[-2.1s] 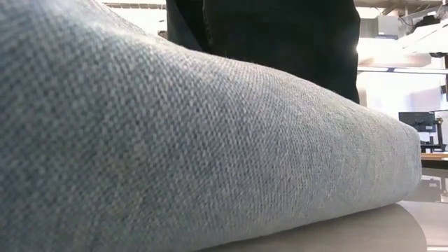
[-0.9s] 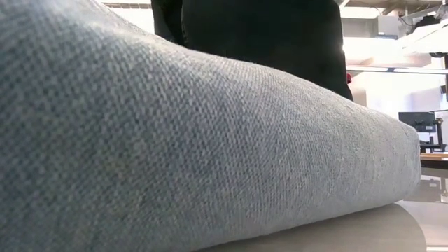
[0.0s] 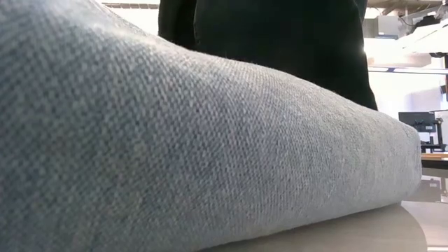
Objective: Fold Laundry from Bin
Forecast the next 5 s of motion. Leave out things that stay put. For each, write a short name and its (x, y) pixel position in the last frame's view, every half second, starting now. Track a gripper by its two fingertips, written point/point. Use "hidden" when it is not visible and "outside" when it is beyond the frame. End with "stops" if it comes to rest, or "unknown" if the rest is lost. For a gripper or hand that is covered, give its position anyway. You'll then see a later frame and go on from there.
light blue folded jeans: (186, 137) (186, 137) (186, 137) (186, 137) (186, 137) (186, 137) (186, 137) (186, 137) (186, 137) (186, 137) (196, 139)
dark denim jeans: (267, 57) (260, 57) (252, 56) (253, 56) (262, 57) (261, 57) (274, 55) (313, 52) (287, 42) (278, 45) (300, 56)

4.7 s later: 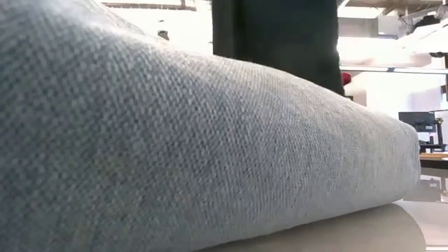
light blue folded jeans: (186, 137) (203, 140) stops
dark denim jeans: (277, 56) (315, 56) (312, 56) (314, 56) (327, 59) (330, 59) stops
robot's left gripper: outside outside outside (276, 34)/(276, 18) outside outside (281, 83)/(287, 61) (273, 98)/(279, 80) (271, 99)/(278, 81) (270, 98)/(277, 80) (265, 105)/(271, 88)
robot's right gripper: outside outside outside (423, 61)/(424, 67) (417, 130)/(420, 134) (427, 145)/(430, 148) (429, 118)/(438, 128) (445, 85)/outside (362, 60)/(366, 83) (323, 114)/(326, 138) (326, 181)/(327, 191)

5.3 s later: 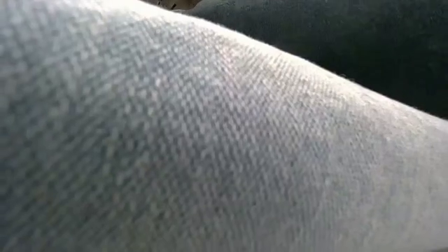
light blue folded jeans: (200, 142) (200, 142) (199, 141) (199, 141) (200, 144) (200, 143) (200, 141) (201, 145) (204, 155) (206, 165) (178, 155)
dark denim jeans: (329, 63) (354, 67) (305, 31) (287, 0) (261, 15) (249, 19) (255, 11) hidden hidden (227, 49) (189, 80)
robot's left gripper: (265, 93)/(271, 78) (234, 17)/outside outside outside outside outside outside outside outside (133, 12)/outside (150, 115)/(148, 111)
robot's right gripper: (342, 196)/(342, 197) (358, 105)/(358, 109) outside outside outside outside/(217, 2) outside outside (230, 32)/(232, 40) (248, 76)/(252, 83) (233, 98)/(239, 107)

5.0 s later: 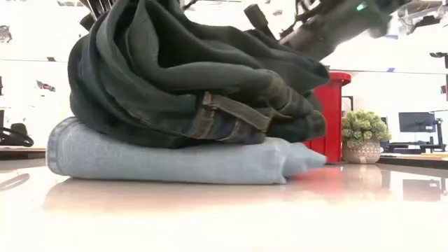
light blue folded jeans: (178, 155) (155, 154) (155, 154) (154, 156) (163, 157) stops
dark denim jeans: (189, 80) (160, 77) (160, 77) (150, 94) (154, 97) (153, 96) stops
robot's left gripper: (150, 115)/(148, 111) (142, 57)/(141, 55) outside (103, 69)/(102, 66) (100, 98)/(100, 97) (156, 12)/(157, 10) (160, 100)/(160, 98) (175, 23)/(175, 21) (182, 46)/(182, 44) (181, 61)/(181, 59) (173, 72)/(174, 71)
robot's right gripper: (233, 98)/(239, 107) (251, 38)/(261, 61) (211, 35)/(212, 36) (201, 110)/(202, 111) (220, 127)/(220, 127) (216, 54)/(216, 55) (222, 101)/(222, 102) (263, 29)/(264, 30) (277, 100)/(285, 104) (279, 115)/(291, 117) (280, 125)/(284, 124)

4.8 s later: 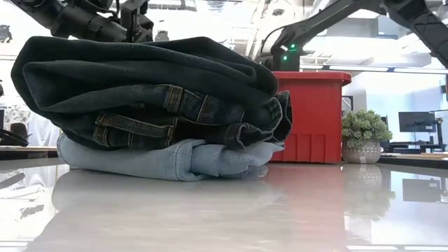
blue striped shirt: hidden hidden hidden hidden hidden hidden hidden (273, 69) (329, 42) (382, 67) (364, 93)
robot's left gripper: (176, 71)/(176, 69) (171, 73)/(171, 71) (183, 37)/(183, 35) (183, 12)/(183, 10) (174, 24)/(174, 22) (175, 55)/(175, 53) (176, 62)/(176, 60) (176, 63)/(176, 61) (177, 60)/(177, 59) (193, 32)/(194, 30) outside
robot's right gripper: (284, 131)/(295, 130) (268, 62)/(269, 62) outside outside (261, 104)/(267, 105) (262, 135)/(271, 138) (258, 112)/(258, 112) outside outside outside outside

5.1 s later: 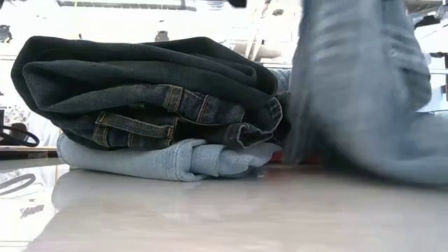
blue striped shirt: (361, 98) (348, 118) (345, 122) (343, 125) (343, 125) (342, 124) (335, 122) (320, 116) (304, 111) (305, 102) (316, 90)
robot's right gripper: outside outside outside outside outside outside outside outside outside (389, 121)/(384, 145) (326, 86)/(326, 91)

